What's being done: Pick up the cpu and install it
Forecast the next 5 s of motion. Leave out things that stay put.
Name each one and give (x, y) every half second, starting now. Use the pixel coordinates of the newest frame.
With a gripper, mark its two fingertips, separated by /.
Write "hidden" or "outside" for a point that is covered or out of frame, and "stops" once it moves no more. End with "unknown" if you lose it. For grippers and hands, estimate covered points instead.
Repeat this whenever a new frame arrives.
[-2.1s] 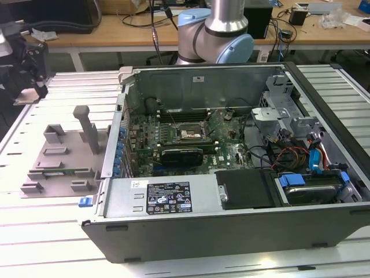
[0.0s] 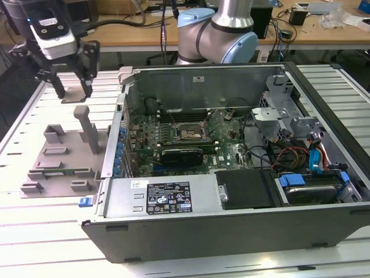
silver CPU chip: (74, 96) (88, 95) (103, 94) (117, 94) (131, 93) (144, 93) (153, 95) (161, 98) (169, 101) (177, 104) (181, 107)
gripper: (88, 94)/(65, 95) (103, 94)/(80, 94) (118, 94)/(95, 94) (133, 93)/(110, 94) (145, 93)/(122, 94) (160, 93)/(137, 94) (176, 93)/(153, 93) (182, 93)/(159, 94) (183, 98)/(161, 99) (189, 104)/(167, 105) (192, 108)/(172, 109)

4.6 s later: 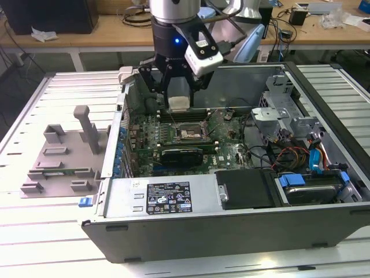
silver CPU chip: (179, 104) (182, 107) (184, 107) (187, 106) stops
gripper: (189, 104)/(168, 105) (193, 108)/(172, 109) (194, 109)/(174, 110) (196, 108)/(177, 109) (200, 107)/(181, 107) stops

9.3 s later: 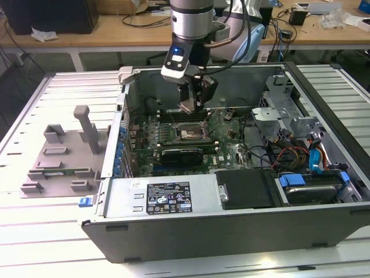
silver CPU chip: (189, 106) (189, 106) (189, 106) (190, 107) (190, 107) (190, 110) (190, 113) (190, 116) (190, 121) (190, 125) (190, 128)
gripper: (197, 111)/(186, 102) (196, 112)/(187, 102) (195, 113)/(189, 101) (194, 113)/(190, 102) (193, 114)/(191, 102) (193, 117)/(191, 105) (193, 120)/(190, 108) (193, 123)/(190, 111) (193, 128)/(190, 116) (192, 133)/(190, 121) (192, 135)/(190, 123)

